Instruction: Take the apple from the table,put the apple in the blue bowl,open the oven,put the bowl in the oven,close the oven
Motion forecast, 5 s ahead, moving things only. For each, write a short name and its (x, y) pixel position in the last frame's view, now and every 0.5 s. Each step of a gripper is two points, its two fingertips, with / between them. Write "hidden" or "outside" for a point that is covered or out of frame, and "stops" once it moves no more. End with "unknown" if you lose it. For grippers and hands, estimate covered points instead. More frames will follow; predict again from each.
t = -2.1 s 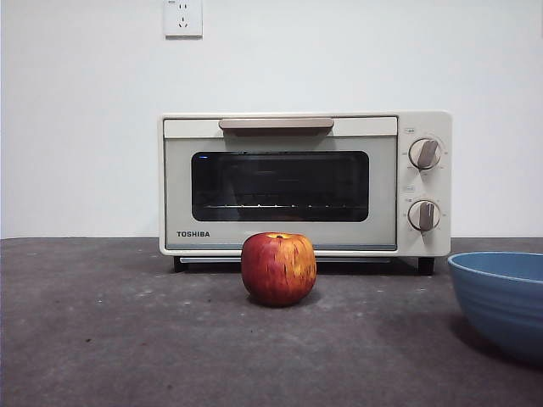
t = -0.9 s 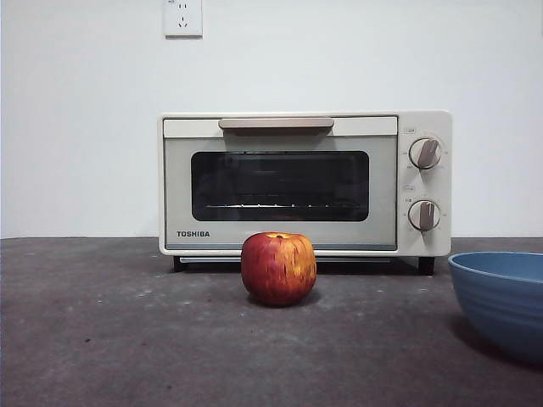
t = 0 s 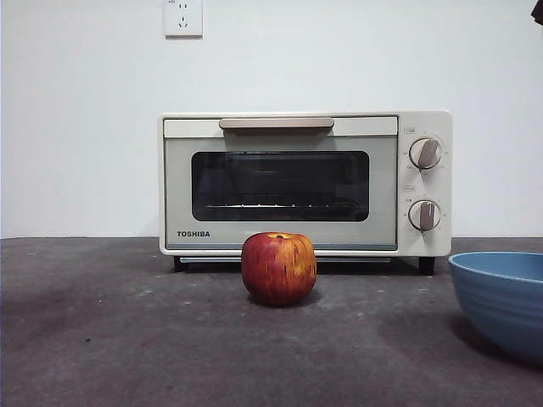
red-yellow apple: (278, 269) (278, 269) (278, 269) (278, 269) (281, 269) (307, 190) (430, 83) (522, 175) (529, 240) (530, 248) (525, 269)
left gripper: outside outside outside outside outside outside (0, 29)/(2, 25) (0, 29)/(2, 25) (1, 36)/(5, 31) (3, 41)/(8, 34) (3, 41)/(11, 32)
right gripper: (533, 16)/(541, 85) (439, 18)/(493, 83) (304, 128)/(365, 156) (242, 218)/(307, 220) (246, 277)/(311, 264) (270, 204)/(337, 195) (388, 100)/(464, 99) (481, 197)/(541, 191) (486, 261)/(541, 253) (486, 271)/(541, 262) (485, 251)/(541, 247)

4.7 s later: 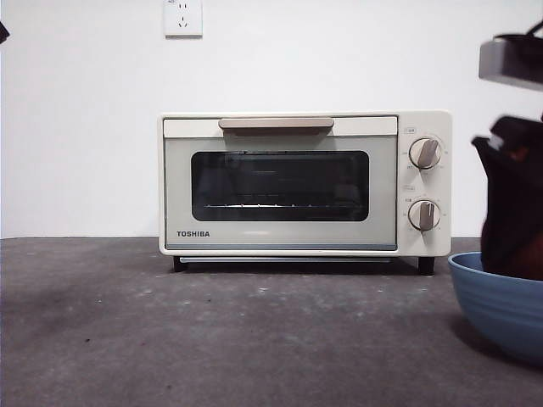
red-yellow apple: (531, 249) (521, 281) (525, 283) (529, 284) (529, 284) (529, 284) (529, 284) (529, 284) (529, 284) (518, 280) (469, 226)
blue bowl: (536, 305) (530, 305) (532, 305) (534, 305) (534, 305) (534, 305) (534, 305) (534, 305) (534, 305) (523, 301) (471, 244)
oven door with glass window: (281, 183) (281, 183) (281, 183) (281, 183) (281, 183) (281, 184) (280, 208) (279, 245) (279, 259) stops
left gripper: (3, 42)/(8, 34) (6, 41)/(15, 31) (120, 45)/(127, 37) (219, 62)/(224, 56) (259, 113)/(264, 109) (283, 122)/(288, 118) (278, 146)/(283, 141) (217, 92)/(224, 86) (113, 91)/(122, 84) (77, 98)/(87, 90) (79, 86)/(88, 78)
right gripper: (487, 273)/(541, 264) (485, 236)/(541, 235) (516, 140)/(541, 146) (540, 66)/(541, 76) outside outside outside outside outside outside (508, 225)/(513, 230)

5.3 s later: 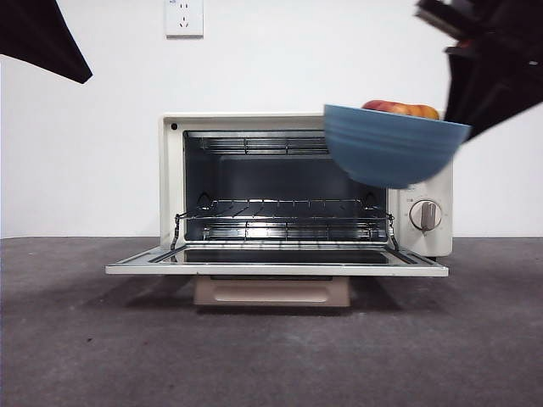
red-yellow apple: (400, 133) (327, 158) (325, 169) (312, 178) (309, 177) (309, 177) (309, 177) (309, 177) (310, 174) (311, 168) (310, 167)
blue bowl: (395, 147) (324, 167) (323, 178) (314, 187) (315, 188) (315, 188) (315, 188) (315, 188) (316, 185) (316, 177) (312, 177)
oven door with glass window: (279, 259) (279, 259) (279, 259) (279, 259) (279, 259) (279, 259) (279, 259) (279, 259) (280, 252) (282, 212) (282, 183)
left gripper: (82, 83)/(92, 75) (87, 82)/(97, 74) (87, 82)/(97, 74) (87, 82)/(97, 74) (88, 85)/(97, 77) (96, 101)/(105, 93) (108, 149)/(116, 142) (122, 256)/(128, 250) (142, 283)/(147, 276) (164, 232)/(169, 225) (173, 170)/(176, 164)
right gripper: (445, 140)/(456, 144) (366, 163)/(374, 166) (361, 173)/(370, 176) (343, 164)/(362, 176) (335, 162)/(365, 177) (341, 130)/(375, 142) (356, 75)/(390, 90) outside outside outside outside

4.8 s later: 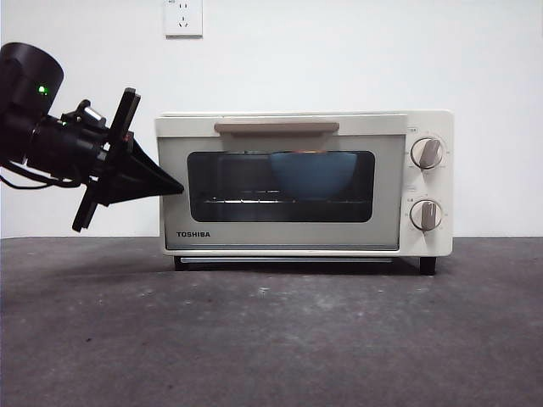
left gripper: (181, 193)/(184, 188) (163, 141)/(167, 135) (145, 82)/(149, 75) (131, 27)/(136, 19) (127, 58)/(132, 49) (126, 58)/(131, 50) (66, 32)/(70, 24) outside outside outside outside
right gripper: outside outside (481, 16)/(485, 23) (437, 59)/(442, 68) (437, 39)/(442, 50) (444, 42)/(449, 53) stops

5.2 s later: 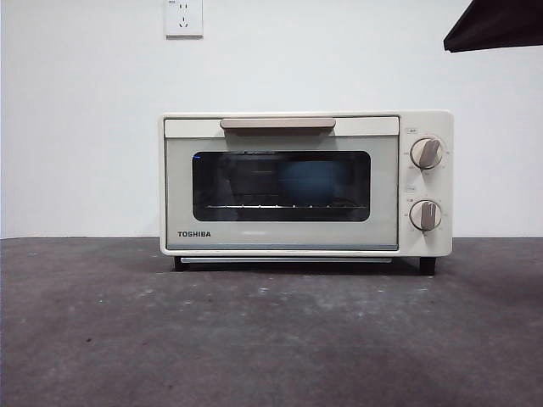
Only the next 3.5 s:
right gripper: (444, 42)/(449, 52) (510, 9)/(513, 19) outside outside outside outside outside outside

